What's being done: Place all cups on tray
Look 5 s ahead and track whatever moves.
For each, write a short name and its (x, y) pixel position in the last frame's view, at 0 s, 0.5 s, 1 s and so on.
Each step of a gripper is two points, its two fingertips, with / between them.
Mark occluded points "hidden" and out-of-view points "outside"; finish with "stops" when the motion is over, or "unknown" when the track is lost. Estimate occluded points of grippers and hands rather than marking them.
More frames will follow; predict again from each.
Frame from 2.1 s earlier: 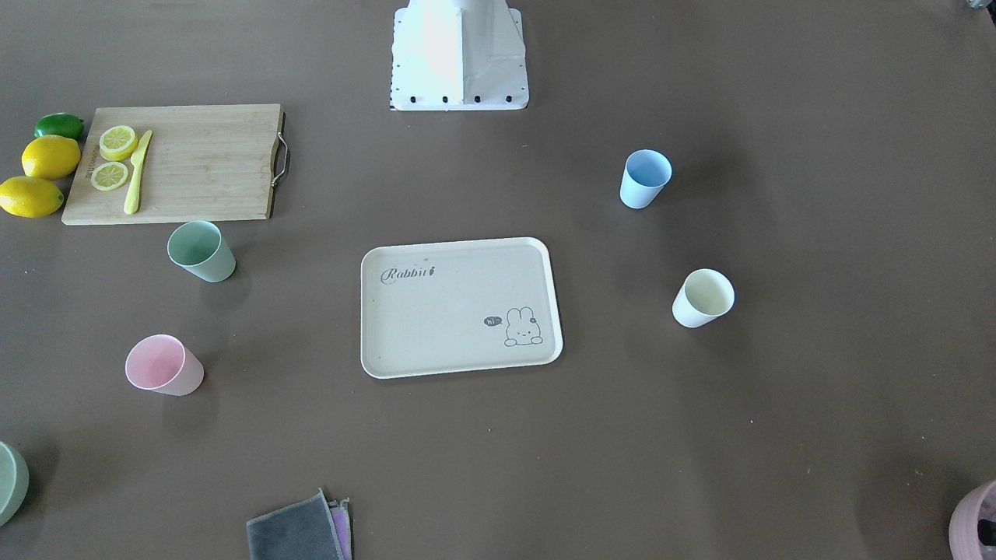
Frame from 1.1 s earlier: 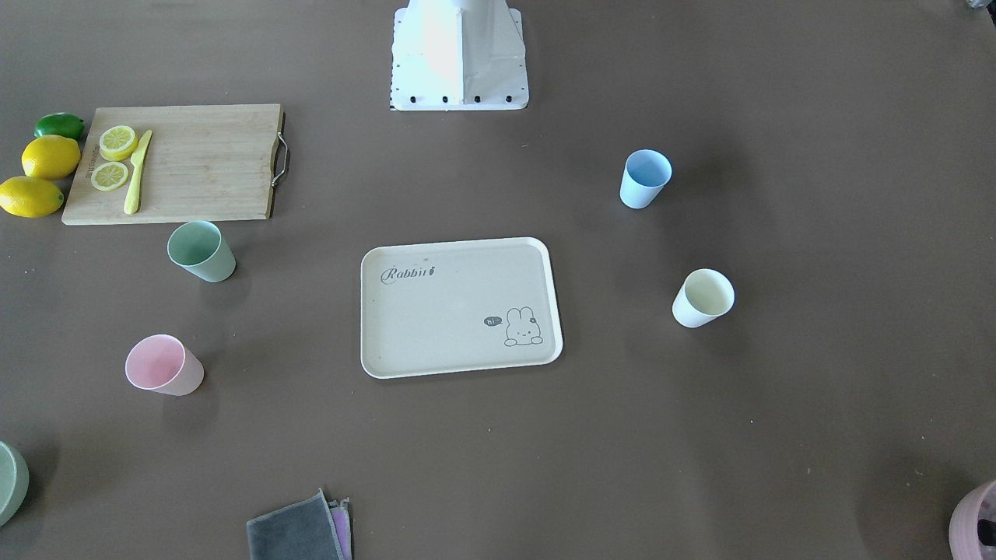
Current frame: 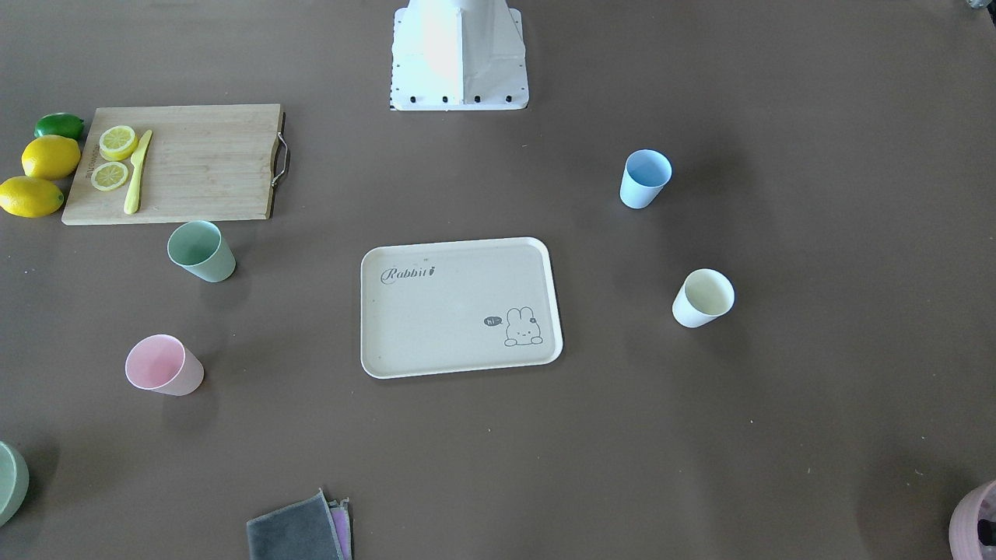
robot's left gripper: outside outside outside outside outside outside outside/(935, 263) (955, 279)/(892, 270) stops
robot's right gripper: outside outside outside outside outside outside outside (32, 251)/outside (146, 257)/(86, 267) (194, 251)/(137, 259) (195, 245)/(142, 252)

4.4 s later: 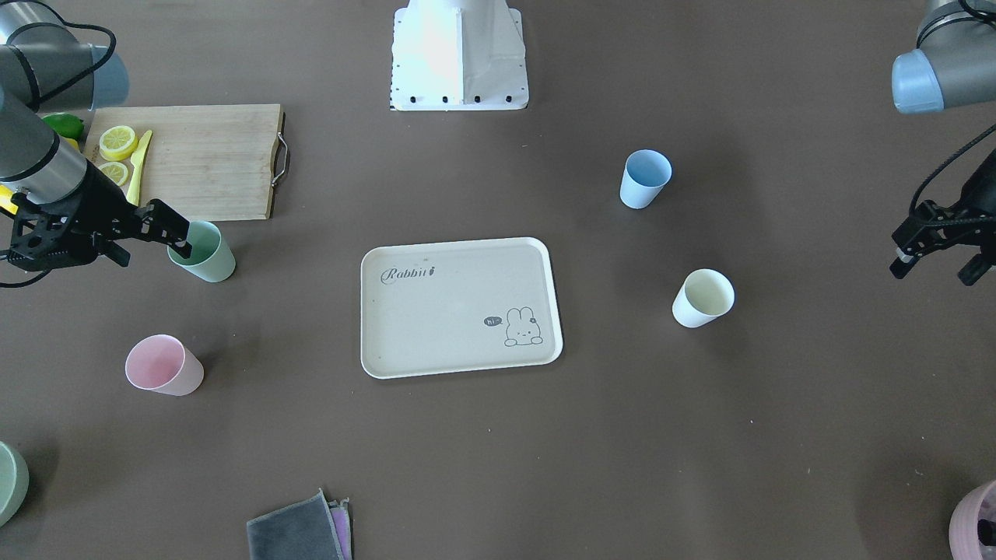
green cup: (202, 252) (203, 251) (203, 251) (212, 250) (252, 250) (302, 253) (369, 265) (411, 275) stops
robot's left gripper: (961, 281)/(897, 274) (961, 281)/(897, 274) (960, 281)/(896, 274) (959, 282)/(895, 274) (959, 282)/(895, 275) (959, 282)/(895, 275) (955, 284)/(891, 276) (948, 285)/(884, 276) (908, 286)/(848, 278) (823, 257)/(768, 248) (737, 197)/(688, 185)
robot's right gripper: (189, 253)/(132, 261) (194, 246)/(139, 253) (199, 245)/(152, 250) (188, 246)/(185, 247) (207, 245)/(205, 246) (282, 254)/(280, 254) (357, 264)/(356, 264) (392, 276)/(391, 276) (403, 277)/(376, 279) (383, 284)/(322, 285) (279, 317)/(212, 319)

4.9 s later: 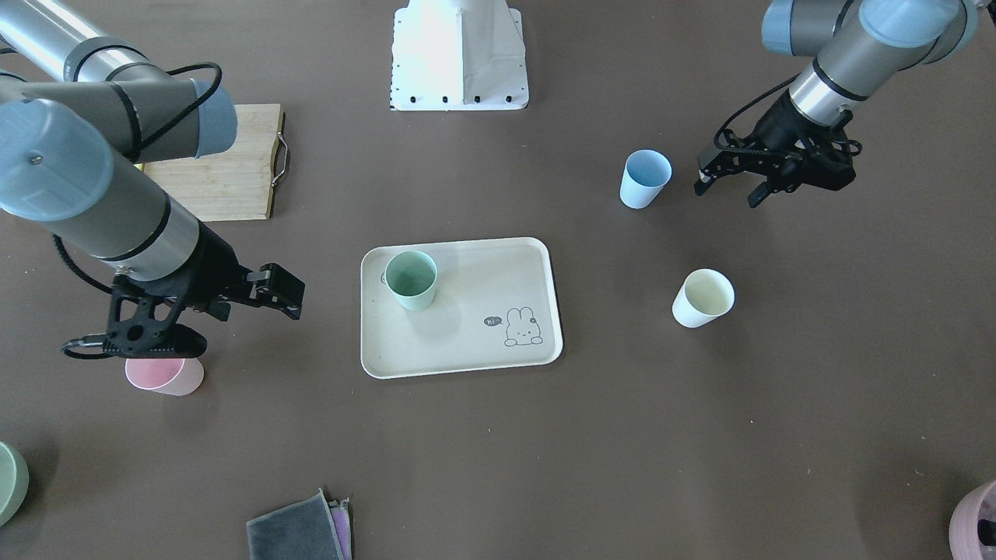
blue cup: (644, 179) (644, 179) (644, 179) (642, 178) (639, 178) (632, 182) (624, 190) (615, 199) (590, 209) (565, 219) (542, 230)
pink cup: (163, 366) (163, 366) (163, 366) (163, 366) (163, 366) (163, 366) (163, 366) (163, 366) (168, 358) (172, 350) (197, 340)
robot's left gripper: (748, 205)/(698, 193) (701, 181)/(654, 170) (699, 181)/(656, 173) (686, 186)/(646, 178) (665, 184)/(648, 180) (651, 184)/(650, 184) (625, 195)/(624, 195) (640, 200)/(638, 200) (636, 202)/(635, 202) (605, 219)/(603, 219) (554, 234)/(552, 234)
robot's right gripper: (298, 312)/(233, 314) (193, 336)/(120, 340) (119, 344)/(45, 349) (89, 346)/(14, 352) (74, 344)/outside (80, 340)/(7, 343) (120, 349)/(50, 353) (151, 368)/(88, 372) (161, 364)/(132, 366) (155, 357)/(153, 357) (163, 347)/(161, 347)

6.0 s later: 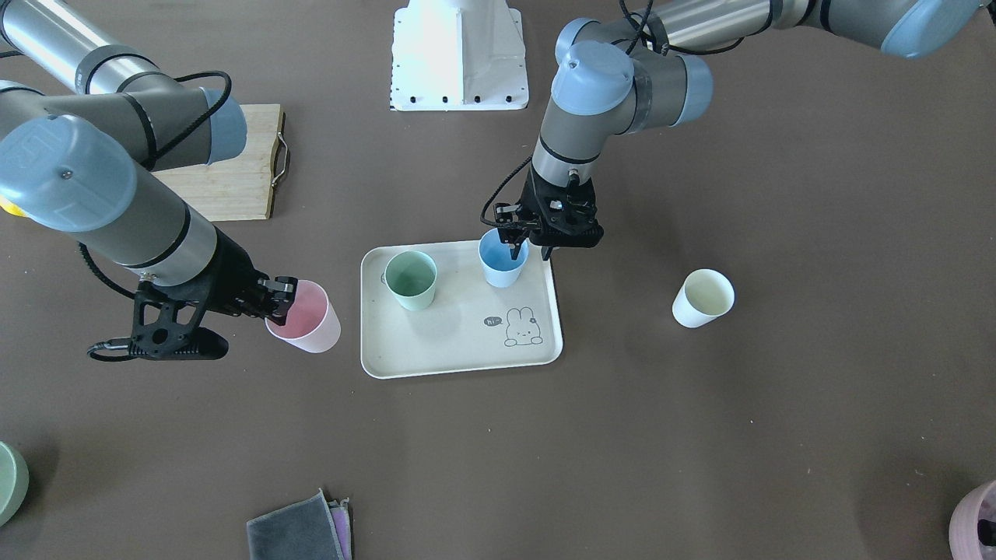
pink cup: (303, 316) (359, 308) (400, 309) (408, 327) stops
cream cup: (703, 297) (703, 297) (703, 297) (703, 297) (703, 297) (703, 297) (703, 297) (703, 297) (655, 304) (604, 305) (559, 304)
robot's left gripper: (541, 257)/(519, 256) (640, 276)/(580, 271) (771, 282)/(707, 272) (833, 281)/(769, 270) (812, 277)/(751, 269) (783, 287)/(725, 280) (766, 300)/(712, 292) (732, 300)/(700, 295) (681, 307)/(679, 306) (605, 295)/(603, 295) (551, 288)/(549, 288)
robot's right gripper: (283, 318)/(281, 318) (353, 296)/(351, 296) (381, 314)/(379, 314) (389, 328)/(387, 328) (404, 327)/(363, 326) (378, 335)/(315, 331) (324, 333)/(261, 330) (291, 340)/(227, 337) (227, 339)/(163, 340) (127, 328)/(61, 333) (68, 337)/outside

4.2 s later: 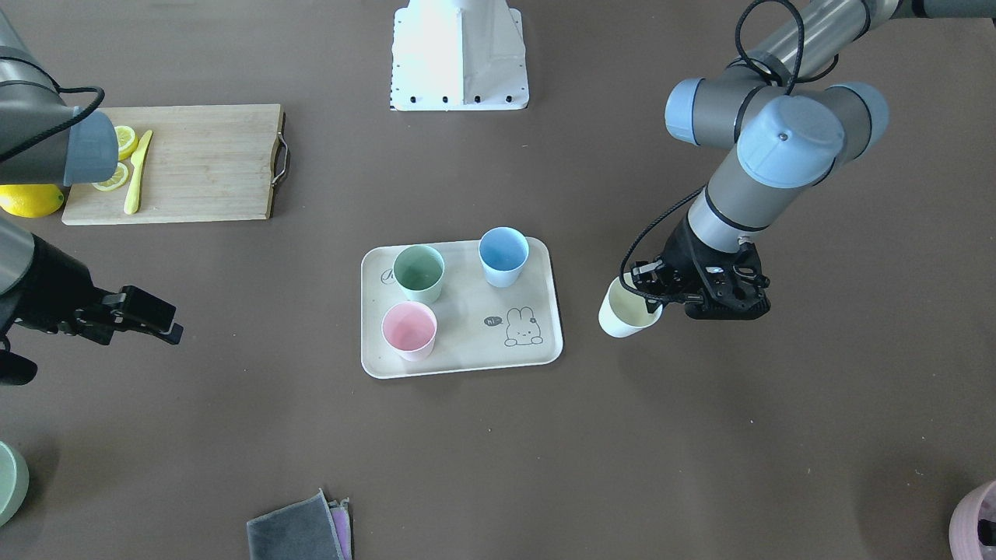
cream cup: (629, 305) (584, 304) (540, 304) (516, 304) stops
robot's left gripper: (650, 307)/(649, 307) (571, 287)/(569, 287) (545, 294)/(544, 294) (539, 307)/(537, 307) (549, 304)/(522, 304) (631, 306)/(571, 303) (779, 327)/(713, 320) (959, 304)/(889, 299) outside outside outside
robot's right gripper: (177, 336)/(113, 337) (102, 331)/(34, 337) (38, 343)/outside outside outside outside outside outside outside outside outside

